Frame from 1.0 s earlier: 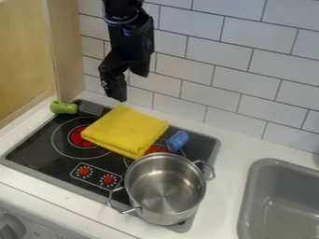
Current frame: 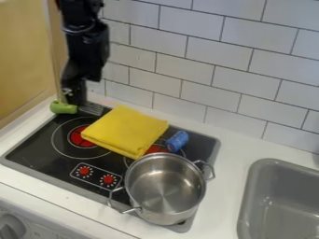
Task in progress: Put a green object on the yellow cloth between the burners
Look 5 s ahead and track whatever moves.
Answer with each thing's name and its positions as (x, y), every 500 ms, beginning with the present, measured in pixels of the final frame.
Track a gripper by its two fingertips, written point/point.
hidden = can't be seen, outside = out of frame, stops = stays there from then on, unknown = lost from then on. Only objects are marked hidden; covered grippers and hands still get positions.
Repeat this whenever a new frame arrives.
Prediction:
green-handled grey spatula: (76, 108) (76, 108) (76, 108) (76, 107) (77, 105) (78, 103) (79, 88) (94, 98) (110, 107) (123, 117) (124, 123)
black robot gripper: (73, 104)/(83, 100) (65, 112)/(73, 104) (67, 119)/(76, 106) (68, 118)/(76, 107) (70, 111)/(74, 105) (72, 109)/(76, 102) (71, 95)/(75, 89) (86, 105)/(90, 99) (102, 115)/(106, 108) (114, 124)/(118, 117) (113, 133)/(119, 122)

